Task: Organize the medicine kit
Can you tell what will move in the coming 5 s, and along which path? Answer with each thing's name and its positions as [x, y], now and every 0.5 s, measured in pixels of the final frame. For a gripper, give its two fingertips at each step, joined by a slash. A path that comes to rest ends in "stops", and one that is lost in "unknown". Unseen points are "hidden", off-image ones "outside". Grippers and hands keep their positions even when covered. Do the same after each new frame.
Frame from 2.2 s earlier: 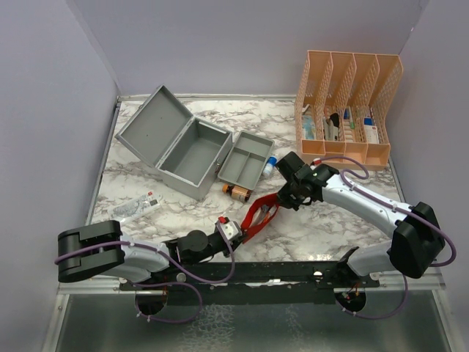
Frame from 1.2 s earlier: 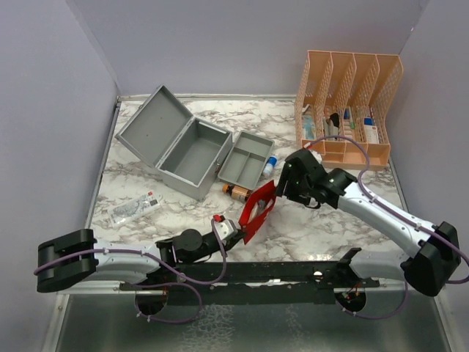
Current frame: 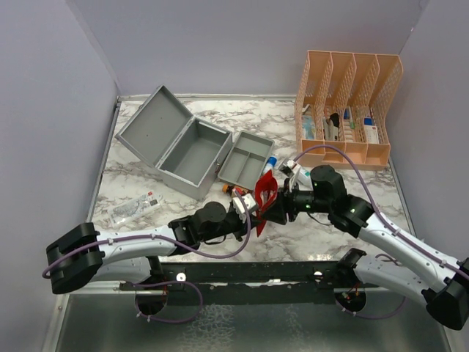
robot's right gripper: [261, 216]/[265, 210] [256, 213]/[261, 207] [259, 211]/[261, 209] [258, 217]/[262, 212] [260, 215]/[261, 214] [264, 212]/[264, 212] [264, 211]/[265, 210] [258, 218]/[261, 215] [255, 219]/[256, 217] [253, 218]/[256, 216] [260, 215]/[260, 215]

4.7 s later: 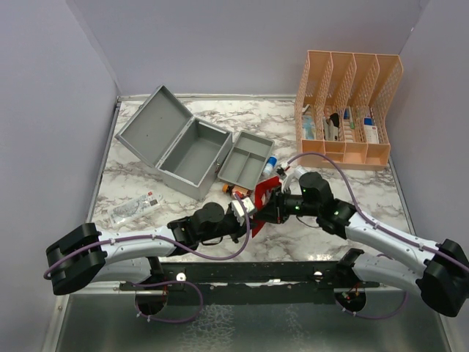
red first aid pouch: [265, 205] [266, 203] [266, 200] [263, 200] [263, 201] [262, 199] [262, 199] [257, 201] [258, 198] [259, 193] [261, 190]
robot's left gripper: [257, 224]/[257, 224] [257, 222]/[257, 222] [255, 216]/[259, 223] [257, 216]/[258, 219] [249, 204]/[257, 213] [251, 204]/[257, 206] [252, 205]/[252, 205] [248, 208]/[248, 209] [251, 210]/[251, 210] [258, 192]/[258, 192] [259, 191]/[259, 192]
robot's right gripper: [255, 215]/[256, 215] [261, 214]/[261, 214] [258, 213]/[259, 213] [255, 213]/[256, 213] [256, 214]/[256, 214] [255, 213]/[255, 212] [255, 213]/[255, 213] [255, 211]/[256, 210] [258, 209]/[258, 209] [260, 199]/[265, 194] [259, 196]/[262, 193]

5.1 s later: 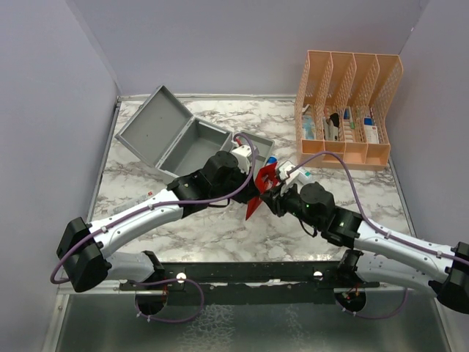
red first aid pouch: [261, 189] [261, 190] [260, 191] [259, 191] [259, 191] [259, 197] [262, 201] [265, 208] [261, 212] [257, 216] [254, 218]
robot's left gripper: [259, 192]/[259, 192] [259, 192]/[259, 192] [260, 193]/[260, 193] [259, 192]/[259, 192] [256, 196]/[256, 196] [256, 202]/[256, 202] [253, 208]/[253, 209] [248, 216]/[248, 216] [247, 216]/[247, 216] [247, 214]/[247, 214] [240, 218]/[240, 218]
robot's right gripper: [261, 194]/[264, 191] [261, 200]/[266, 195] [256, 200]/[261, 196] [262, 198]/[263, 197] [260, 197]/[261, 197] [264, 199]/[265, 198] [274, 195]/[275, 195] [283, 189]/[284, 189] [278, 189]/[286, 188] [268, 186]/[277, 176] [259, 207]/[260, 192]

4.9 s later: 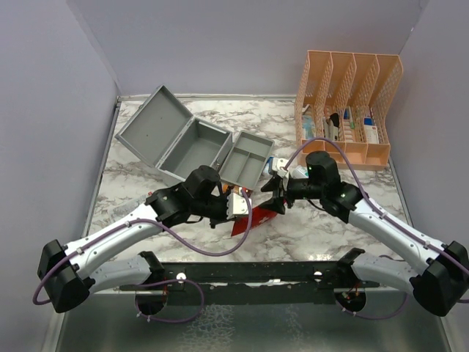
red first aid pouch: [254, 219] [254, 216] [257, 216] [259, 217] [256, 216] [244, 201] [219, 163] [195, 125] [194, 140] [197, 146] [201, 150]
robot's left gripper: [240, 219]/[240, 219] [240, 215]/[240, 215] [240, 206]/[241, 216] [240, 207]/[247, 227] [244, 208]/[248, 222] [245, 215]/[246, 215] [243, 173]/[243, 173] [192, 125]/[193, 125] [188, 141]/[188, 141] [193, 143]/[194, 142] [190, 150]/[198, 141]
robot's right gripper: [259, 205]/[261, 190] [259, 213]/[258, 202] [257, 212]/[257, 211] [260, 211]/[260, 211] [257, 208]/[257, 207] [258, 210]/[256, 199] [267, 173]/[277, 161] [270, 178]/[282, 176] [267, 187]/[279, 189] [268, 188]/[278, 191] [271, 184]/[281, 187]

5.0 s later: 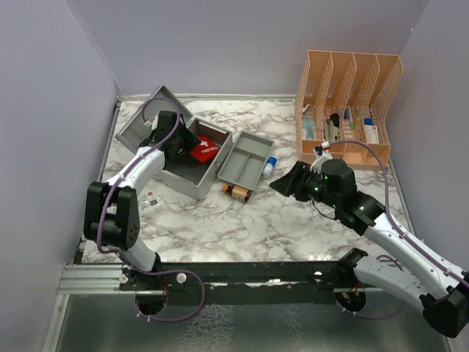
red first aid pouch: [201, 150] [200, 155] [199, 160] stops
amber bottle with orange cap: [237, 192] [237, 192] [237, 192] [237, 192] [237, 192] [232, 193] [234, 195] [243, 167] [245, 153] hidden hidden
robot's left gripper: [190, 151]/[198, 141] [171, 156]/[185, 148] [168, 169]/[186, 167] [176, 184]/[198, 187] [175, 183]/[197, 185] [175, 182]/[197, 185] [175, 183]/[197, 185] [171, 181]/[193, 182] [164, 180]/[188, 180] stops
robot's right gripper: [271, 184]/[281, 187] [274, 180]/[285, 183] [273, 182]/[286, 185] [261, 178]/[274, 177] [237, 195]/[248, 188] [233, 199]/[242, 192] [234, 204]/[242, 198] [242, 175]/[252, 175] [235, 159]/[244, 164] [234, 163]/[243, 169] [231, 166]/[239, 173]

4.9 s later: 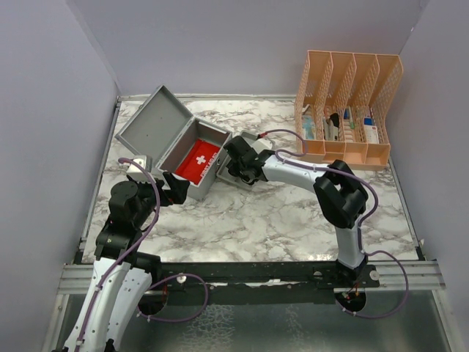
white bottle with teal label: hidden hidden hidden hidden hidden [305, 177] [305, 177] hidden hidden [276, 176] [252, 193]
robot's left gripper: [165, 180]/[188, 180] [165, 181]/[188, 180] [165, 180]/[188, 180] [166, 181]/[190, 181] [176, 180]/[198, 185] [193, 174]/[211, 183] [196, 175]/[213, 182] [199, 177]/[214, 183] [201, 179]/[216, 185] [208, 188]/[223, 189] [220, 201]/[234, 196]
robot's right gripper: [231, 166]/[239, 172] [229, 166]/[242, 176] [236, 173]/[251, 180] [255, 176]/[270, 179] [304, 172]/[320, 178] [299, 171]/[315, 172] [296, 179]/[310, 177] [293, 184]/[305, 183] [290, 185]/[296, 184] [275, 186]/[280, 184] [246, 210]/[248, 205]

